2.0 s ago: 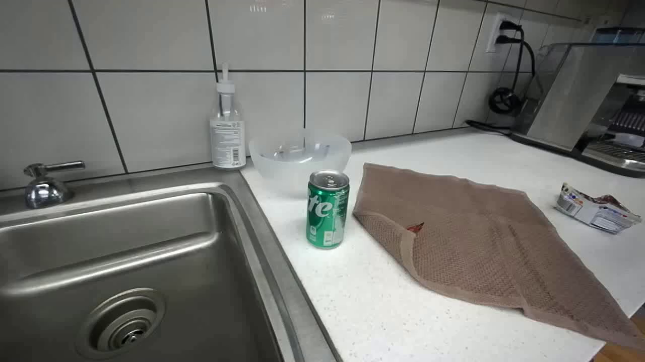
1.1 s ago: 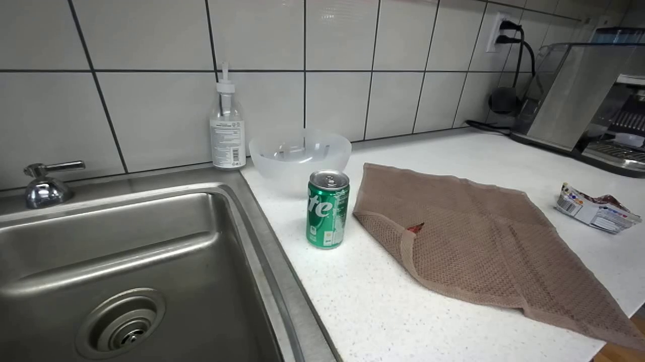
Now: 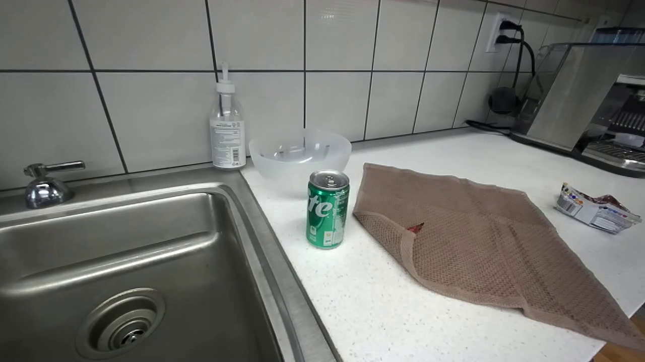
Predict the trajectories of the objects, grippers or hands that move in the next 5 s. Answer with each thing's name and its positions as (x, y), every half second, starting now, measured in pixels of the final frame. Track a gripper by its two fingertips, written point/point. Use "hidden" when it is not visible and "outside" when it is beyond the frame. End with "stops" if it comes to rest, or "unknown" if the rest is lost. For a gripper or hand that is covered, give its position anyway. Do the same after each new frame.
gripper: outside outside outside/(641, 152) (608, 188)/(589, 195) (568, 202)/(550, 213) (566, 201)/(548, 213) (567, 221)/(533, 227) (561, 248)/(505, 240) (543, 245)/(478, 222) (517, 250)/(451, 217) (495, 250)/(432, 215)

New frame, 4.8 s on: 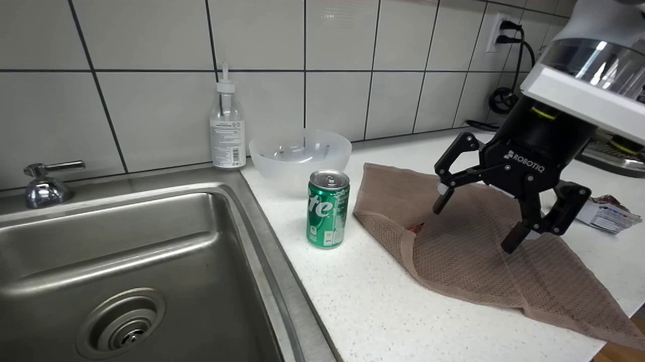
gripper: (502, 249)/(437, 214) (487, 251)/(426, 215) (472, 245)/(413, 208) (450, 243)/(395, 206) (433, 250)/(380, 213) (426, 252)/(374, 216) (419, 248)/(369, 213) (417, 251)/(367, 216) (403, 248)/(372, 225) (387, 238)/(384, 235) (386, 233)/(384, 231)

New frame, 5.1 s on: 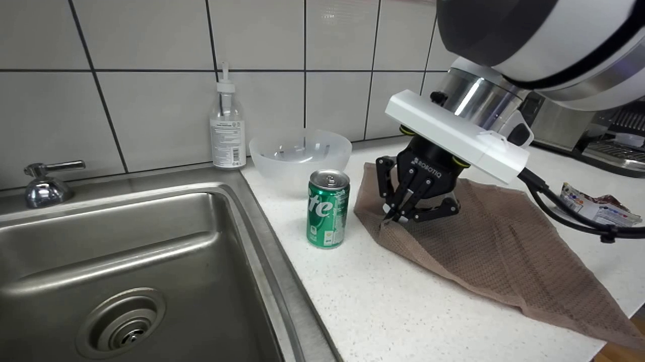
brown towel: (486, 239) (489, 237) (491, 237) (495, 236) (498, 233) (501, 231) (503, 229) (504, 227) (506, 225) stops
gripper: (386, 230)/(383, 229) (390, 211)/(388, 209) (404, 196)/(402, 194) (424, 188)/(422, 186) (440, 172)/(437, 170) (449, 166)/(447, 164) (461, 165)/(458, 163) (471, 163)/(469, 162) (483, 161)/(481, 159) (494, 162)/(492, 161) (503, 162)/(501, 160)

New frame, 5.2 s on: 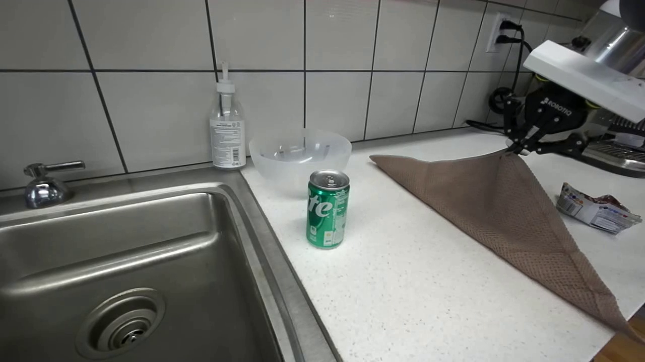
gripper: (507, 161)/(505, 160) (516, 164)/(513, 163) (521, 182)/(519, 180) (516, 189)/(514, 188) (514, 194)/(512, 193) (512, 198)/(505, 194) (528, 197)/(496, 178) (536, 175)/(493, 151) (534, 159)/(491, 136) (539, 164)/(490, 141) (560, 173)/(503, 152)

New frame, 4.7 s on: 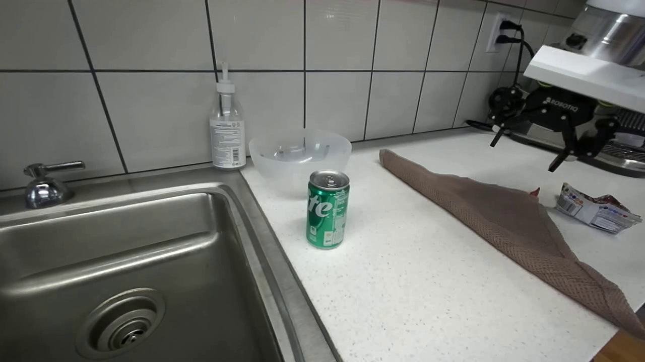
gripper: (548, 168)/(495, 146) (567, 176)/(506, 156) (574, 188)/(509, 172) (580, 192)/(515, 179) (578, 192)/(513, 179) (540, 170)/(483, 156) (495, 153)/(448, 141) (465, 143)/(424, 134) (445, 146)/(407, 138) (435, 149)/(399, 143) (426, 150)/(391, 144)

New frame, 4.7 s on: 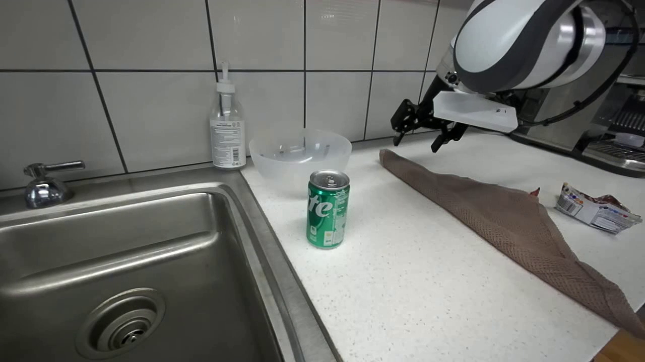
gripper: (432, 150)/(396, 145) (424, 150)/(389, 145) (420, 153)/(386, 149) (418, 156)/(384, 152) (417, 155)/(383, 152) (418, 152)/(385, 149) (418, 152)/(385, 149) (418, 152)/(385, 149) (418, 153)/(385, 150) (418, 156)/(384, 154) (417, 157)/(384, 157)

